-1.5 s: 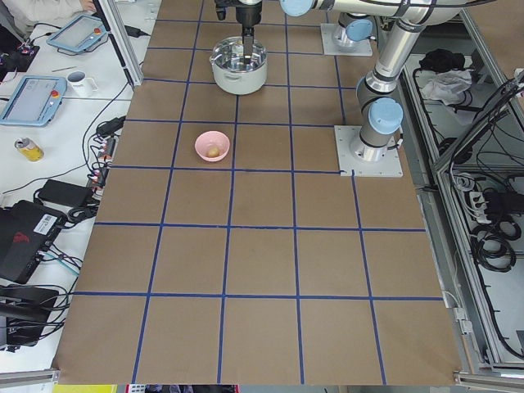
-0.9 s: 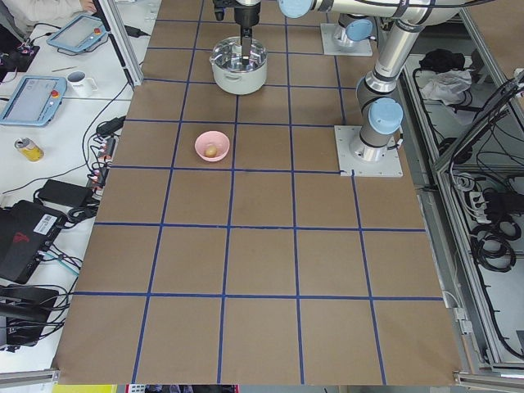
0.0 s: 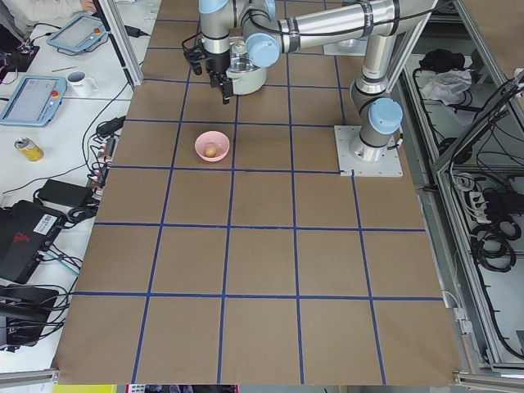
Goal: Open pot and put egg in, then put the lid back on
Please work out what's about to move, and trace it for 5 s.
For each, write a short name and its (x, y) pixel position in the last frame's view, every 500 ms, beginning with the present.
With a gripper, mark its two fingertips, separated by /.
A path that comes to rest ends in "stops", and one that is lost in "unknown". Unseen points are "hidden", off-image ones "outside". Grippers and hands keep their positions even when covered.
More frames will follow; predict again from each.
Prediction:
brown egg: (210, 151) (210, 150) (210, 150) (210, 150) (210, 150) (210, 150) (209, 150) (209, 150) (209, 150) (209, 151) (209, 133)
glass pot lid: (238, 52) (238, 52) (238, 52) (238, 52) (238, 52) (237, 49) (233, 41) (232, 30) (232, 18) (231, 6) hidden
robot's left gripper: (226, 104)/(215, 89) (216, 123)/(202, 110) (213, 138)/(196, 127) (215, 142)/(197, 132) (218, 146)/(202, 137) (222, 149)/(206, 140) (221, 150)/(208, 142) (221, 152)/(208, 145) (220, 154)/(208, 147) (217, 154)/(209, 149) (213, 150)/(205, 144)
robot's right gripper: (232, 28)/(235, 17) (231, 46)/(236, 34) (237, 50)/(241, 38) (239, 51)/(244, 40) (240, 52)/(244, 42) (240, 51)/(243, 45) (236, 43)/(238, 36) (233, 19)/(233, 13) (233, 3)/outside outside outside

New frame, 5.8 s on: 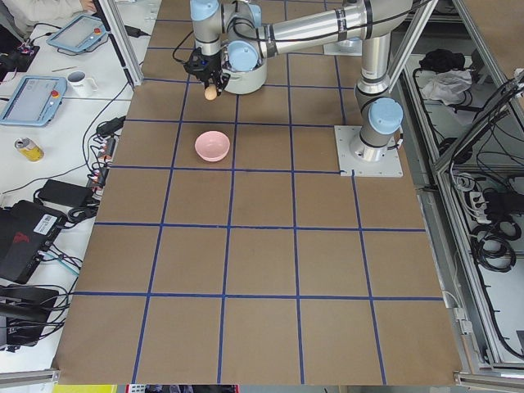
brown egg: (210, 93) (219, 71) (228, 49) (232, 53) (235, 56) (236, 60) (237, 63) stops
robot's left gripper: (218, 96)/(208, 92) (224, 58)/(213, 55) (233, 51)/(223, 49) (238, 52)/(229, 51) (241, 59)/(232, 58) (243, 63)/(234, 62) (243, 65)/(234, 64) (242, 67)/(233, 66) (244, 67)/(231, 66) (243, 55)/(226, 51) (233, 54)/(215, 44)

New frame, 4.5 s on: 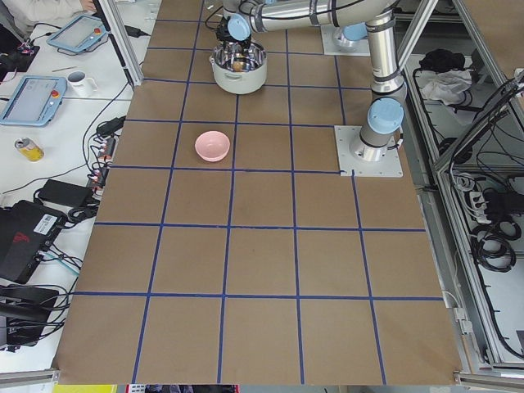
glass pot lid: (230, 2) (230, 2) (232, 10) (234, 27) (237, 44) (238, 47) (239, 49) stops
robot's left gripper: (242, 55)/(225, 50) (232, 55)/(214, 44) (220, 65)/(209, 49) (223, 63)/(221, 48) (225, 57)/(226, 41) stops
robot's right gripper: outside outside (234, 8)/(233, 2) (237, 25)/(236, 19) (241, 43)/(240, 36) (242, 50)/(241, 43) stops

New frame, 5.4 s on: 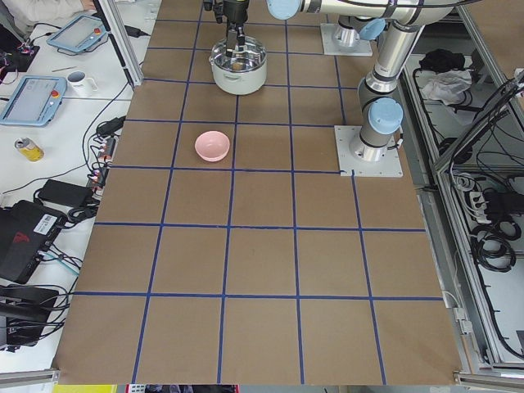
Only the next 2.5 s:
robot's right gripper: (242, 52)/(240, 45) (241, 52)/(240, 45) (241, 52)/(240, 45) (243, 47)/(241, 35) (241, 12)/(243, 0) outside

